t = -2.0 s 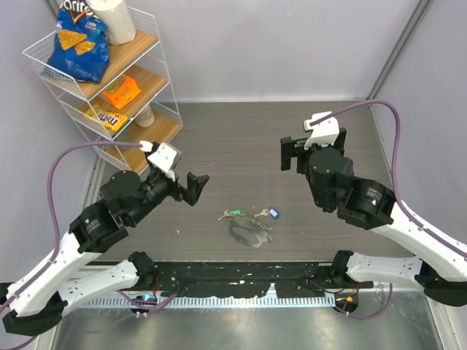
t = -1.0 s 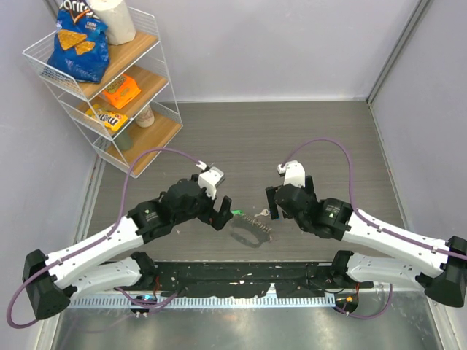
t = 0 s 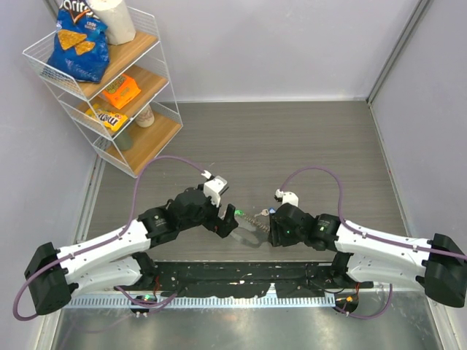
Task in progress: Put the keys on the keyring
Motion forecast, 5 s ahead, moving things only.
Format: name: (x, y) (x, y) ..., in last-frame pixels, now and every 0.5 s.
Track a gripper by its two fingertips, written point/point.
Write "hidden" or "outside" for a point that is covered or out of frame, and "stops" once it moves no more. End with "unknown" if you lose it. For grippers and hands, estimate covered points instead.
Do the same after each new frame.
metal keyring holder plate: (250, 230) (250, 230) (250, 230) (252, 222) (262, 219) (250, 234) (250, 242) (244, 247) (244, 249) stops
key with green tag: (231, 214) (231, 214) (231, 214) (239, 212) (252, 217) (243, 245) (249, 253) (241, 259) (242, 263) stops
robot's left gripper: (218, 208)/(237, 223) (218, 209)/(236, 224) (218, 209)/(236, 224) (218, 209)/(236, 224) (218, 211)/(235, 226) (223, 212)/(236, 230) (229, 213)/(238, 235) (234, 213)/(241, 236) stops
robot's right gripper: (270, 240)/(279, 238) (269, 242)/(274, 241) (271, 241)/(272, 241) (273, 225)/(273, 225) (268, 221)/(268, 221) (260, 228)/(260, 228) (257, 236)/(257, 236) (254, 239)/(254, 239) (253, 240)/(253, 240) (252, 244)/(252, 244) (250, 243)/(250, 243)

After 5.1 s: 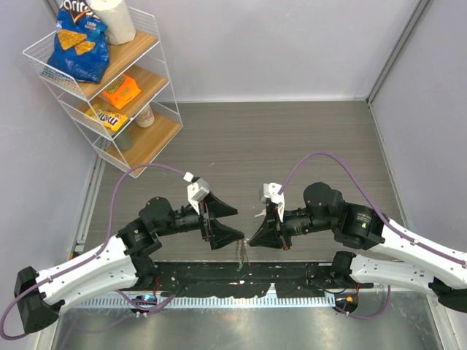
metal keyring holder plate: (242, 252) (247, 250) (243, 249) (244, 249) (241, 247) (239, 244) (238, 239) (233, 236) (235, 236) (239, 242) (242, 247)
key with green tag: (240, 266) (248, 264) (242, 262) (242, 262) (242, 256) (242, 249) (237, 253) (229, 263) (234, 262) (239, 268) (244, 273)
robot's left gripper: (237, 212)/(244, 234) (236, 211)/(242, 234) (237, 212)/(242, 234) (237, 213)/(242, 235) (233, 211)/(241, 232) (230, 208)/(239, 228) (225, 203)/(237, 223) (224, 203)/(236, 223) (222, 201)/(234, 223) (220, 202)/(230, 226) (226, 209)/(231, 236)
robot's right gripper: (250, 242)/(250, 242) (253, 243)/(253, 243) (251, 241)/(251, 241) (250, 240)/(250, 240) (248, 238)/(248, 238) (244, 236)/(244, 236) (244, 224)/(244, 224) (240, 215)/(240, 215) (236, 208)/(236, 208) (241, 212)/(242, 212) (246, 227)/(246, 227)

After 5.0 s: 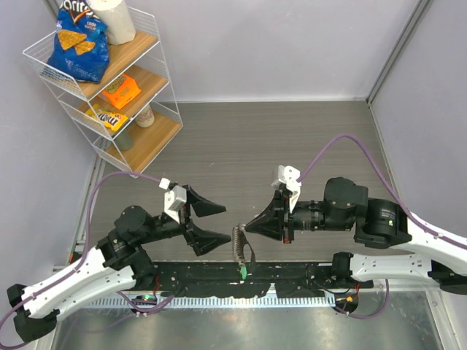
metal keyring holder plate: (242, 247) (241, 249) (238, 256) (230, 255) (231, 256) (235, 257) (236, 255) (235, 248) (232, 238) (239, 225) (242, 234)
key with green tag: (244, 273) (238, 259) (237, 267) (225, 266) (225, 267) (234, 262) (230, 266) (226, 265) (226, 257) (230, 250) (229, 258)
robot's left gripper: (226, 209)/(231, 236) (231, 218)/(227, 251) (236, 226)/(224, 261) (239, 230)/(225, 263) (236, 243)/(231, 254) (233, 251)/(233, 253) (235, 249)/(235, 251) (237, 248)/(237, 249) (232, 223)/(232, 223) (237, 215)/(237, 215) (242, 222)/(242, 222)
robot's right gripper: (246, 227)/(246, 226) (245, 234)/(245, 234) (239, 240)/(239, 239) (232, 239)/(232, 238) (230, 240)/(230, 240) (238, 238)/(238, 237) (259, 234)/(258, 211) (236, 236)/(237, 219) (251, 209)/(260, 198) (263, 201)/(274, 191) (256, 212)/(262, 202)

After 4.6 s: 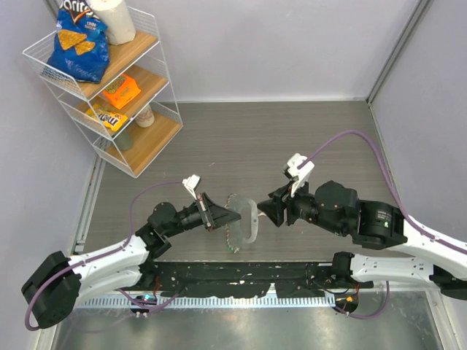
metal keyring holder plate: (242, 222) (242, 239) (241, 255) (238, 272) (235, 283) (232, 293) (232, 294) (232, 295) (233, 295) (235, 292) (239, 283)
key with green tag: (231, 249) (228, 262) (229, 274) (227, 282) (225, 288) (224, 293) (225, 294) (225, 293) (224, 291) (224, 288) (228, 283)
robot's left gripper: (239, 215)/(240, 215) (242, 226)/(242, 227) (241, 250)/(241, 252) (239, 265)/(238, 267) (227, 291)/(226, 292) (231, 290)/(229, 291) (231, 290)/(230, 291) (232, 290)/(230, 291) (233, 289)/(231, 290) (233, 289)/(231, 290) (240, 280)/(239, 282)
robot's right gripper: (259, 205)/(269, 195) (256, 215)/(261, 204) (254, 231)/(256, 217) (253, 251)/(251, 233) (253, 273)/(246, 256) (244, 278)/(238, 266) (240, 282)/(233, 271) (239, 288)/(233, 278) (237, 286)/(235, 282) (236, 284)/(236, 284) (247, 273)/(246, 273)

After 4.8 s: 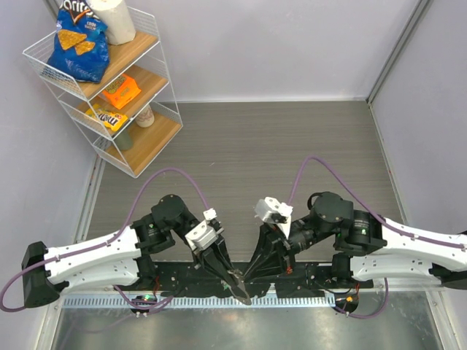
metal keyring holder plate: (237, 287) (243, 272) (250, 257) (256, 243) (254, 240) (251, 238) (244, 240) (244, 234) (242, 237) (239, 234) (238, 223)
key with green tag: (225, 286) (234, 275) (242, 265) (251, 255) (255, 253) (257, 253) (252, 256) (249, 246) (242, 253) hidden hidden
robot's left gripper: (237, 284)/(236, 285) (247, 274)/(246, 276) (256, 240)/(248, 262) (231, 196)/(234, 226) (228, 189)/(232, 219) (229, 192)/(229, 222) (235, 201)/(231, 230) (245, 212)/(241, 231) (242, 215)/(238, 230) (242, 216)/(239, 229) (240, 221)/(240, 223)
robot's right gripper: (243, 278)/(243, 278) (247, 263)/(247, 262) (266, 235)/(266, 234) (261, 220)/(261, 219) (257, 214)/(257, 213) (255, 217)/(255, 217) (247, 221)/(247, 220) (247, 217)/(247, 217) (244, 217)/(244, 217) stops

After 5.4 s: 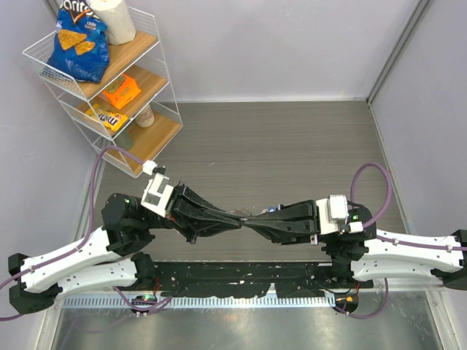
metal keyring holder plate: (237, 217) (238, 226) (238, 228) (238, 229) (238, 230) (237, 230) (235, 230) (234, 230) (241, 234) (253, 239) (255, 240)
key with green tag: hidden (253, 257) (245, 248) (244, 247) (243, 246) (240, 249) (239, 249) (239, 247) (244, 253) (252, 262) (249, 262)
robot's left gripper: (240, 222)/(240, 222) (241, 222)/(241, 222) (243, 220)/(243, 220) (244, 223)/(244, 223) (245, 219)/(245, 219) (243, 217)/(243, 217) (243, 218)/(243, 218) (243, 219)/(243, 219) (243, 220)/(243, 220) (233, 216)/(232, 231) (237, 213)/(234, 230)
robot's right gripper: (243, 219)/(243, 219) (246, 226)/(246, 219) (248, 231)/(247, 217) (261, 221)/(261, 201) (252, 221)/(253, 205) (255, 223)/(258, 210) (245, 223)/(248, 212) (245, 221)/(246, 216) (246, 220)/(246, 219) (255, 224)/(255, 223) (263, 225)/(263, 224)

